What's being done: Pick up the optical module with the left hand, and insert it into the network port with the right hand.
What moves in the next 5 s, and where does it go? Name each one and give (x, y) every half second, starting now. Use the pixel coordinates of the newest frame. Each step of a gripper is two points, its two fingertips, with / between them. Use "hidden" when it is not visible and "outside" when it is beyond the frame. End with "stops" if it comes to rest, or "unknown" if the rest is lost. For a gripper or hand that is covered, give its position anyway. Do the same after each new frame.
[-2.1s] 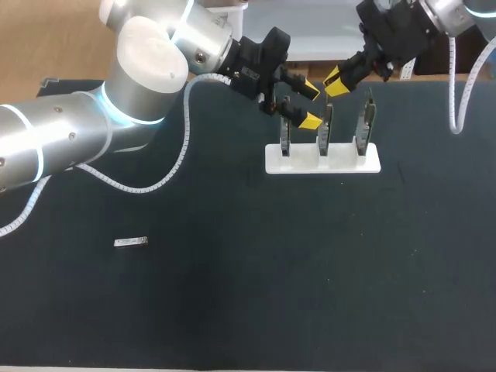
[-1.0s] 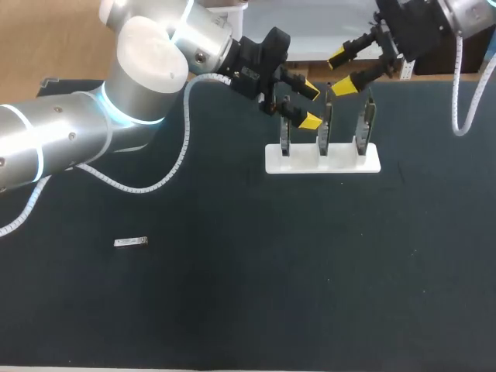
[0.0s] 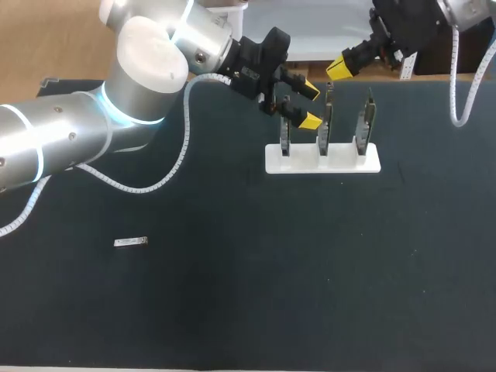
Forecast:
small silver optical module: (329, 94) (328, 98) (327, 104) stops
robot's right gripper: (330, 75)/(330, 75) (328, 81)/(328, 80) (326, 89)/(326, 88) (326, 92)/(326, 92) (325, 92)/(325, 92) (348, 68)/(348, 68) (393, 80)/(393, 80) (395, 87)/(394, 87) (393, 90)/(393, 89) (394, 95)/(389, 85) (399, 103)/(385, 78)

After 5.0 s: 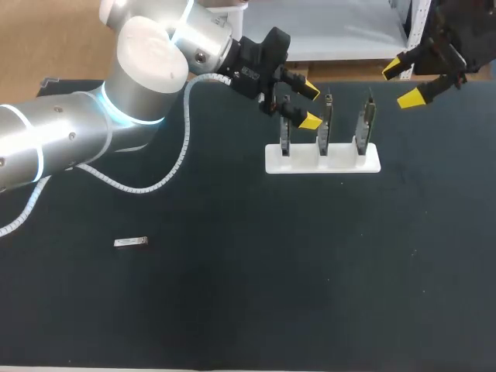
robot's left gripper: (316, 97)/(318, 124) (317, 96)/(319, 122) (309, 64)/(309, 95) (257, 37)/(256, 74) (178, 69)/(178, 108) (137, 114)/(139, 156) (122, 164)/(124, 206) (116, 187)/(120, 229) (115, 204)/(120, 247) (119, 212)/(117, 253) (119, 222)/(116, 262)

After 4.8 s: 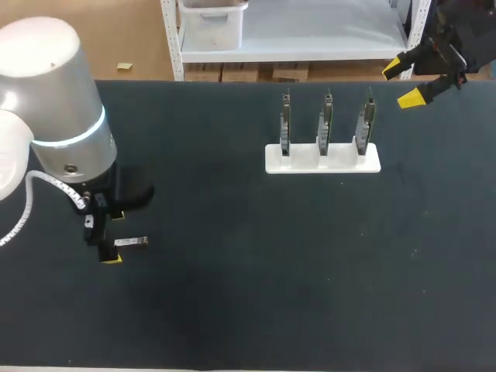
small silver optical module: (131, 242) (131, 242) (132, 238) (132, 234) (133, 229) (135, 128) hidden hidden (350, 12) (360, 22) (370, 42)
robot's left gripper: (117, 219)/(114, 259) (118, 225)/(116, 266) (121, 228)/(118, 268) (123, 239)/(122, 257) (124, 233)/(124, 238) (129, 144)/(130, 149) (172, 25)/(175, 29) outside (343, 14)/(343, 20) (360, 32)/(360, 36) (370, 53)/(370, 57)

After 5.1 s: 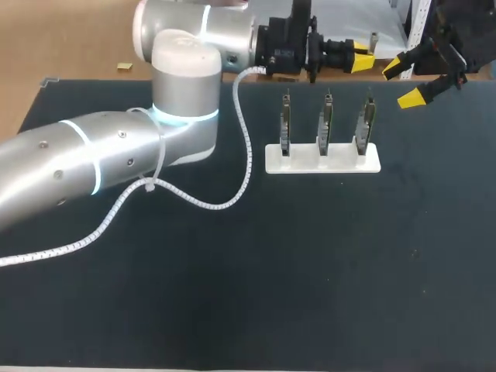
small silver optical module: (372, 46) (376, 54) (379, 61) (379, 67) (378, 67) stops
robot's left gripper: (372, 57)/(372, 61) (376, 65)/(377, 69) (378, 72)/(379, 76) (378, 76)/(379, 80) (378, 78)/(379, 82) stops

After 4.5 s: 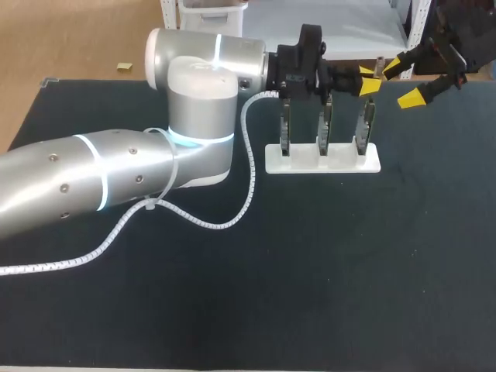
robot's left gripper: (377, 81)/(378, 85) (377, 81)/(378, 85) (376, 81)/(377, 85) (376, 81)/(378, 85) (376, 81)/(377, 85) (376, 81)/(378, 85) (376, 81)/(378, 85) (376, 81)/(377, 85) (376, 80)/(377, 84) (375, 76)/(379, 92) (363, 75)/(371, 102)
robot's right gripper: (399, 104)/(385, 78) (399, 104)/(385, 78) (399, 104)/(385, 78) (397, 91)/(385, 66) (394, 79)/(381, 53) (384, 78)/(372, 52) (379, 77)/(368, 50) (376, 73)/(369, 55) (373, 67)/(371, 63) stops

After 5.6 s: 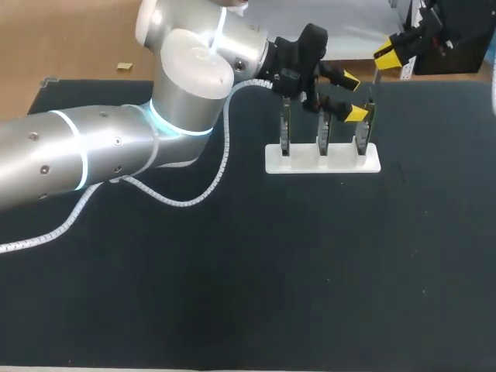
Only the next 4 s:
small silver optical module: (378, 71) (377, 72) (376, 72) (376, 72) (377, 72) (377, 73) (376, 78) (373, 83) (372, 85)
robot's left gripper: (357, 87)/(363, 115) (357, 92)/(363, 119) (357, 95)/(362, 122) (357, 97)/(362, 124) stops
robot's right gripper: (377, 65)/(375, 61) (375, 65)/(374, 61) (374, 65)/(372, 61) (374, 65)/(373, 61) (375, 65)/(373, 61) (375, 66)/(374, 62) (374, 71)/(372, 67) (372, 76)/(371, 72) (371, 80)/(370, 75)

